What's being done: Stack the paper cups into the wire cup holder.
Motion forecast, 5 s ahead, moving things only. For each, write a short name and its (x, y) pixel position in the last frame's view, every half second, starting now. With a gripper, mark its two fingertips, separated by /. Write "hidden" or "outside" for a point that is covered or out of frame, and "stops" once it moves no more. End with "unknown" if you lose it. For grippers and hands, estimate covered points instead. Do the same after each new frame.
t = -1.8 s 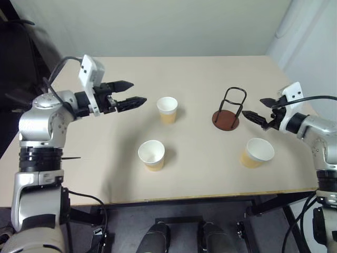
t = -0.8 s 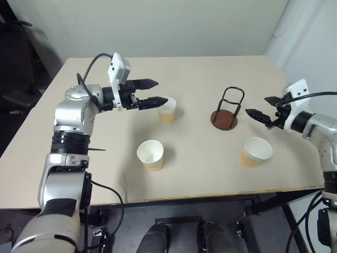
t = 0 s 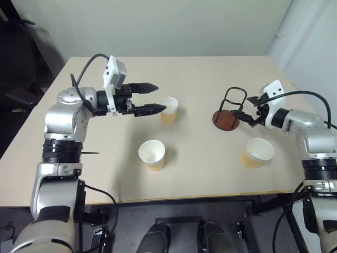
black wire cup holder with wooden base: (229, 111) (229, 111) (231, 108) (223, 114) (208, 130) (203, 137) (200, 141) stops
left gripper: (158, 88)/(166, 107) (160, 95)/(165, 115) (159, 94)/(164, 115) (156, 92)/(161, 113) (157, 93)/(161, 113) (157, 93)/(160, 113) (156, 93)/(160, 113) (155, 95)/(158, 116) (143, 106)/(142, 129) (153, 115)/(149, 139) (156, 118)/(149, 142)
right gripper: (247, 99)/(231, 111) (245, 99)/(230, 112) (239, 103)/(236, 105) (234, 105)/(233, 109) (218, 123)/(216, 126) (213, 130)/(212, 134) (209, 134)/(208, 139) (212, 135)/(210, 155) (228, 116)/(224, 141) (233, 101)/(228, 128) (232, 95)/(229, 124)

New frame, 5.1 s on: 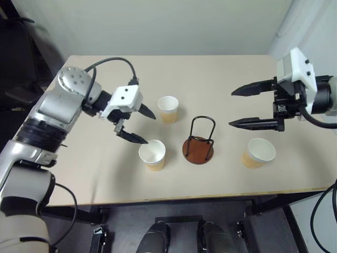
tan and white paper cup: (152, 155) (152, 155) (152, 155) (151, 154) (146, 151) (166, 113) (189, 107) (202, 107) (201, 114) (201, 118) (206, 137)
tan and white paper cup: (258, 153) (258, 153) (258, 153) (258, 153) (258, 153) (261, 154) (265, 155) stops
left gripper: (156, 119)/(148, 143) (160, 124)/(150, 147) (165, 130)/(153, 151) (160, 140)/(155, 148) (156, 139)/(154, 142) (174, 99)/(173, 102) (197, 92)/(196, 95) (212, 92)/(210, 96) (213, 100)/(211, 103) (213, 104)/(211, 108) (217, 101)/(203, 118)
right gripper: (231, 94)/(229, 123) (235, 94)/(233, 123) (239, 94)/(237, 123) (239, 94)/(237, 123) (241, 93)/(239, 121) (250, 86)/(246, 113) (255, 86)/(252, 113) (258, 85)/(255, 112) (258, 87)/(255, 114) (258, 90)/(254, 116) (258, 91)/(254, 118)

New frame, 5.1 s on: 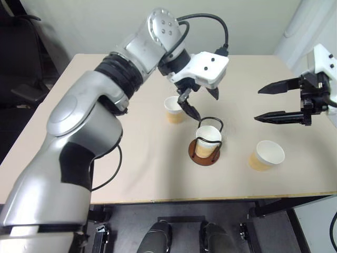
tan and white paper cup: (266, 155) (266, 155) (265, 155) (263, 153) (263, 153) (263, 153) (262, 135) (241, 95) (225, 112) (217, 123) (212, 126)
left gripper: (217, 100)/(201, 121) (217, 77)/(206, 105) (168, 105)/(160, 130) (170, 122)/(160, 146) (170, 118)/(161, 143) (167, 121)/(157, 146) (157, 109)/(151, 135) (152, 96)/(147, 122) (154, 96)/(148, 122) stops
right gripper: (258, 92)/(254, 118) (256, 94)/(251, 120) (249, 118)/(244, 141) (256, 136)/(255, 161) (259, 147)/(260, 171) (260, 154)/(257, 162) (265, 138)/(259, 145) (252, 95)/(238, 106) (233, 113)/(222, 123) (223, 124)/(215, 134) (217, 129)/(212, 138)

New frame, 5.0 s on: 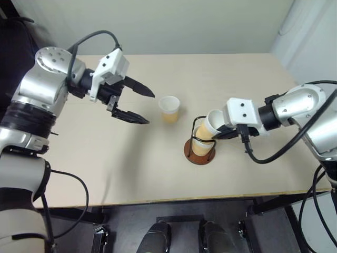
tan and white paper cup: (212, 126) (205, 136) stops
tan and white paper cup: (171, 110) (171, 110) (171, 110) (171, 110) (171, 110) (170, 109) (169, 109) (163, 110) (159, 113) (179, 95) (197, 91)
left gripper: (155, 97)/(150, 122) (156, 98)/(151, 123) (154, 99)/(149, 123) (154, 99)/(146, 119) (160, 101)/(151, 122) (165, 104)/(155, 122) (168, 108)/(160, 122) (161, 113)/(157, 118) (157, 116)/(154, 121) (175, 99)/(173, 103) (192, 98)/(190, 103)
right gripper: (217, 129)/(212, 138) (201, 115)/(203, 138) (221, 84)/(219, 104) (235, 82)/(231, 101) (240, 79)/(236, 99) (240, 78)/(236, 98) (240, 78)/(236, 98) (245, 83)/(242, 104) (256, 90)/(257, 116) (262, 91)/(263, 118) (268, 93)/(271, 119)

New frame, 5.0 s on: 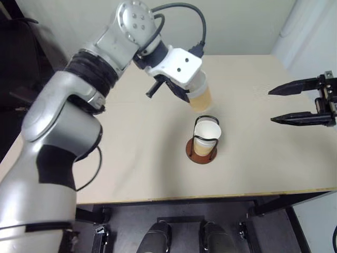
tan and white paper cup: (197, 91) (212, 102) (209, 104) (206, 107) (203, 105) (206, 108) (209, 110) (210, 112) (210, 118) (210, 126) (211, 133)
left gripper: (192, 98)/(190, 103) (204, 108)/(202, 112) (201, 110)/(199, 115) (199, 112)/(196, 116) (196, 110)/(193, 115) (200, 112)/(197, 117) (202, 114)/(200, 119) (203, 116)/(200, 120) (205, 117)/(197, 125) (209, 117)/(193, 129) (213, 117)/(189, 134)
right gripper: (268, 93)/(271, 119) (271, 95)/(273, 120) (270, 94)/(272, 119) (270, 90)/(272, 116) (270, 86)/(271, 112) (272, 87)/(273, 112) (275, 87)/(277, 112) (276, 87)/(278, 113) (276, 88)/(278, 113) stops

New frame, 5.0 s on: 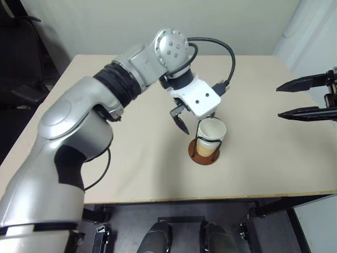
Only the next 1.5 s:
left gripper: (213, 117)/(189, 134) (203, 94)/(191, 118) (156, 85)/(163, 105) (141, 80)/(153, 95)
right gripper: (276, 90)/(278, 115) (266, 91)/(265, 112) (248, 94)/(241, 109) (242, 94)/(233, 106)

